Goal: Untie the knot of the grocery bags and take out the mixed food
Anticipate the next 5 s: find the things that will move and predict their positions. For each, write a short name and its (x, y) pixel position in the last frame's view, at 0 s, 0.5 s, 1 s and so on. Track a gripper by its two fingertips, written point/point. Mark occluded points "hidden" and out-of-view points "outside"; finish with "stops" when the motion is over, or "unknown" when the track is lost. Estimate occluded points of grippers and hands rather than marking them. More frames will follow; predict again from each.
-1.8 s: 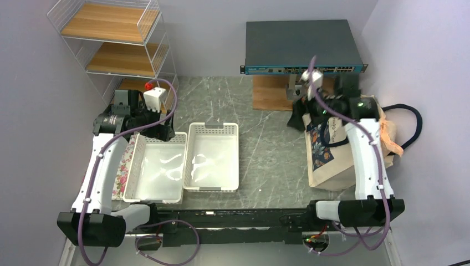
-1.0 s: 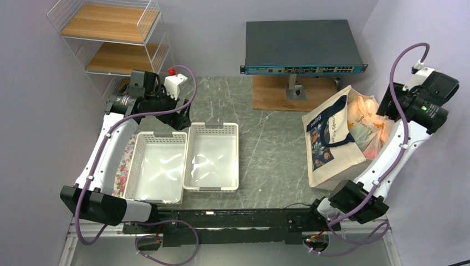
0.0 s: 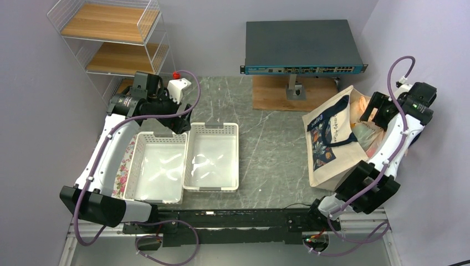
orange plastic grocery bag: (365, 129) (361, 126) (364, 115) (366, 88) (324, 81) (273, 122) (287, 146) (295, 153) (290, 151) (299, 150) (294, 155)
green leafy cabbage: (363, 134) (359, 133) (364, 122) (369, 99) (334, 94) (287, 132) (295, 151) (300, 156) (298, 159) (309, 157) (305, 162)
orange fruit: (372, 151) (367, 151) (362, 145) (359, 127) (329, 124) (295, 157) (297, 174) (304, 176) (305, 177) (309, 178) hidden
robot's left gripper: (175, 115)/(191, 128) (175, 116)/(191, 128) (176, 116)/(192, 129) (178, 116)/(193, 129) (180, 109)/(196, 121) (179, 117)/(195, 126) (175, 124)/(190, 137) (177, 122)/(191, 137) (183, 122)/(195, 139) (184, 121)/(196, 138) (193, 123)/(202, 142)
robot's right gripper: (361, 118)/(382, 127) (364, 121)/(365, 121) (379, 99)/(379, 99) (389, 69)/(389, 69) (361, 38)/(361, 38) (273, 100)/(273, 100) (294, 143)/(295, 143) (303, 134)/(303, 134) (281, 138)/(281, 137) (325, 136)/(325, 136) (283, 143)/(283, 143)

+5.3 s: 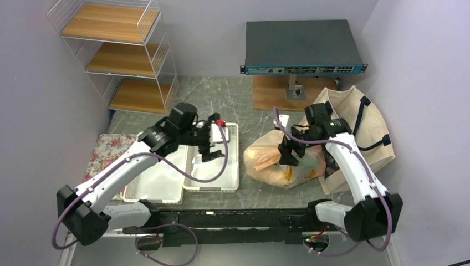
orange plastic grocery bag: (284, 159) (283, 159) (283, 159) (279, 156) (272, 152) (269, 151) stops
green leafy cabbage: (297, 169) (297, 169) (297, 169) (297, 168) hidden hidden hidden hidden (278, 138) (278, 139) hidden
robot's left gripper: (225, 132)/(226, 155) (273, 139)/(269, 153) (280, 146)/(274, 164) (271, 145)/(271, 145) (246, 131)/(246, 131) (269, 126)/(268, 144) (265, 129)/(265, 133) (234, 118)/(234, 118) (242, 128)/(242, 128) (242, 128)/(242, 128) (243, 125)/(243, 125)
robot's right gripper: (280, 162)/(284, 147) (300, 147)/(308, 138) (295, 161)/(303, 151) (303, 155)/(303, 155) (313, 150)/(313, 150) (294, 142)/(303, 129) (292, 138)/(292, 138) (312, 137)/(312, 136) (295, 134)/(310, 121) (291, 145)/(306, 129) (286, 156)/(298, 139)

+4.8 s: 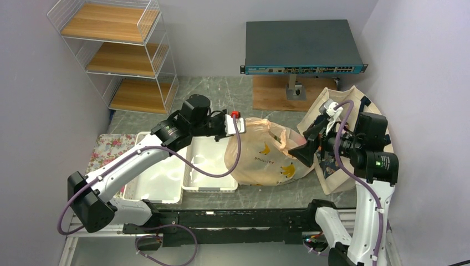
orange plastic grocery bag: (269, 152) (267, 151) (266, 151) (268, 151) (275, 143) (279, 133) (278, 143) (276, 143) (274, 148) (275, 146) (283, 132)
grey oyster mushroom cluster: hidden hidden hidden hidden hidden hidden (273, 129) hidden (264, 137) hidden hidden
green leafy cabbage: hidden hidden hidden (276, 139) hidden (286, 124) (283, 135) (283, 134) (279, 134) (275, 135) hidden
red pepper: hidden hidden hidden (292, 139) hidden (307, 126) (301, 136) (300, 135) (296, 131) (291, 129) (302, 116)
robot's left gripper: (242, 128)/(242, 128) (246, 122)/(246, 122) (247, 123)/(247, 123) (236, 140)/(236, 140) (248, 112)/(248, 112) (243, 143)/(243, 143) (250, 134)/(242, 159) (284, 139)/(274, 161) (231, 162)/(231, 162) (234, 155)/(234, 155) (247, 134)/(247, 134)
robot's right gripper: (289, 150)/(302, 133) (282, 156)/(295, 138) (278, 155)/(291, 135) (292, 120)/(292, 120) (314, 113)/(314, 113) (310, 117)/(310, 117) (304, 129)/(304, 129) (304, 124)/(304, 124) (309, 116)/(309, 116) (307, 115)/(307, 115) (319, 94)/(319, 94)

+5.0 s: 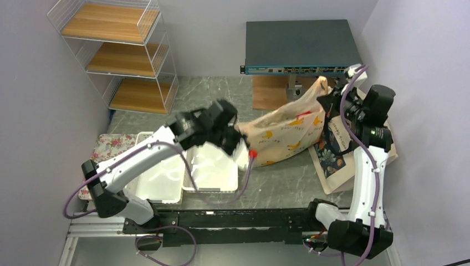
orange plastic grocery bag: (283, 131) (278, 148) (273, 148) (274, 146) (275, 144) stops
grey oyster mushroom cluster: hidden (261, 150) (272, 136) hidden (264, 148) (263, 148) (265, 147) (275, 132) (251, 91) (163, 130) (154, 160)
red pepper: (303, 115) (300, 140) (300, 140) (299, 138) stops
robot's left gripper: (246, 145)/(246, 145) (238, 172)/(231, 180) (268, 129)/(262, 149) (281, 145)/(277, 156) (269, 114)/(270, 136) (267, 131)/(267, 147) (274, 131)/(275, 144) (280, 130)/(280, 130) (241, 92)/(241, 92) (160, 134)/(160, 134) (154, 147)/(159, 152)
robot's right gripper: (318, 97)/(318, 97) (307, 134)/(307, 134) (305, 132)/(305, 132) (302, 128)/(303, 128) stops

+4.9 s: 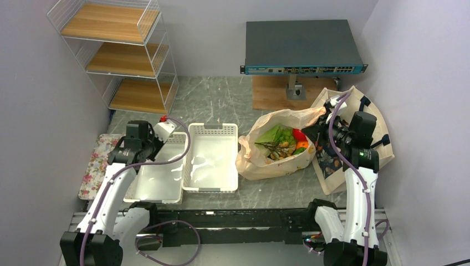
brown longan bunch on twigs: (275, 149) (275, 150) (277, 151) (280, 151) (280, 152) (278, 154) (280, 147) (279, 137) (249, 146) (218, 155) (208, 157)
red pepper: (299, 135) (298, 137) hidden hidden hidden hidden (291, 140) hidden hidden (296, 137) (296, 137)
robot's left gripper: (155, 148)/(155, 148) (172, 121)/(183, 141) (278, 128)/(277, 131) (261, 172)/(261, 172) (271, 142)/(269, 150) (270, 147)/(268, 154) (274, 142)/(274, 142) (261, 126)/(261, 126) (212, 115)/(212, 115) (206, 136)/(215, 149) (271, 116)/(270, 135)
robot's right gripper: (303, 129)/(303, 129) (301, 133)/(301, 133) (298, 142)/(298, 142) (299, 142)/(299, 142) (300, 144)/(300, 144) (300, 145)/(300, 145) (300, 145)/(300, 145) (300, 141)/(300, 141) stops

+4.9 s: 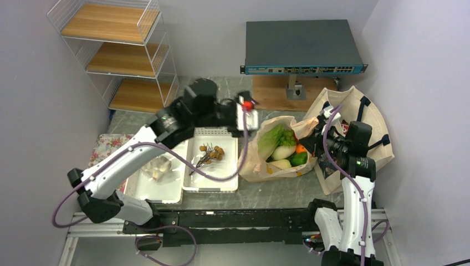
orange plastic grocery bag: (277, 149) (277, 149) (277, 149) (276, 148) (276, 148) (276, 148) (276, 147) (276, 146) (275, 146) (278, 147) (283, 137)
green leafy cabbage: (271, 141) (273, 140) (274, 140) (273, 140) (270, 143) (269, 143) (272, 143) (275, 143) (280, 144) (278, 145) (286, 135)
robot's left gripper: (259, 104)/(259, 126) (274, 148)/(273, 156) (267, 137)/(268, 155) (266, 145)/(266, 149) (269, 142)/(269, 142) (269, 142)/(273, 156) (257, 143)/(267, 156) (256, 142)/(264, 151) (260, 141)/(266, 152) (262, 144)/(265, 159) (271, 117)/(279, 130)
robot's right gripper: (299, 140)/(299, 140) (299, 140)/(299, 140) (299, 137)/(299, 137) (299, 137)/(299, 137) (300, 135)/(300, 135) (300, 134)/(300, 134) (301, 132)/(301, 132) (302, 132)/(302, 132) (305, 129)/(305, 129) (311, 122)/(312, 122) (313, 105)/(313, 105)

